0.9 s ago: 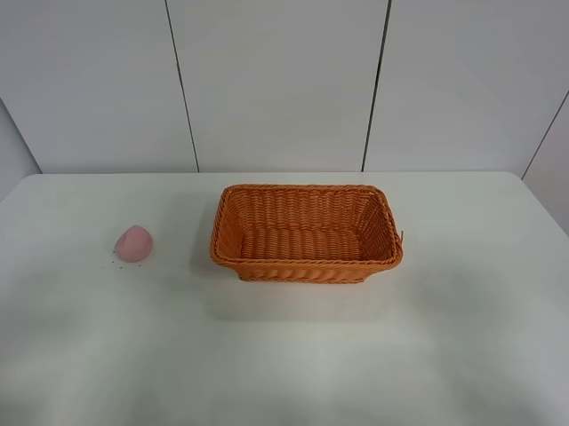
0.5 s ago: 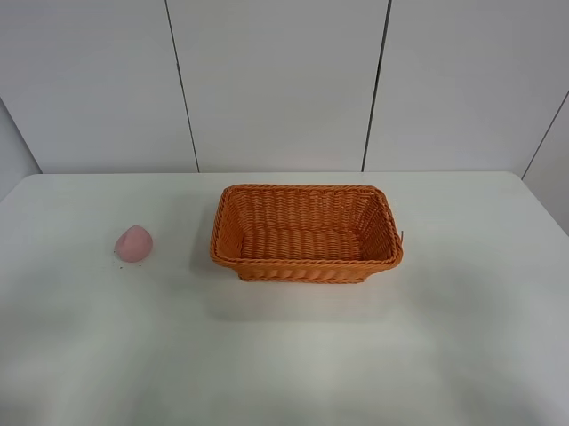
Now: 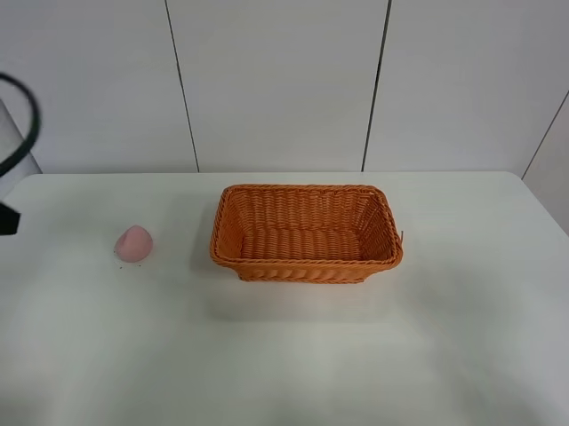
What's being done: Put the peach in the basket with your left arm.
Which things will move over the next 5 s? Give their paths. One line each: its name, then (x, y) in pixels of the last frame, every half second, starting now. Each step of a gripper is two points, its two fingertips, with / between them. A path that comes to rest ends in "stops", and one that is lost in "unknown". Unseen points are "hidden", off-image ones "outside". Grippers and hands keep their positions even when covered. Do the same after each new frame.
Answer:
pink peach: (134, 244) (134, 244) (134, 244) (136, 244) (190, 241) (243, 239) (297, 236) (293, 241) (291, 245) stops
black gripper: outside (74, 197)/(126, 201) (110, 245)/(154, 249) (132, 246)/(141, 250) (186, 244)/(194, 248) (240, 242)/(247, 245) (294, 240)/(300, 243) (264, 188)/(291, 196) (220, 151)/(263, 160) (132, 158)/(173, 161) (70, 168)/(120, 171)

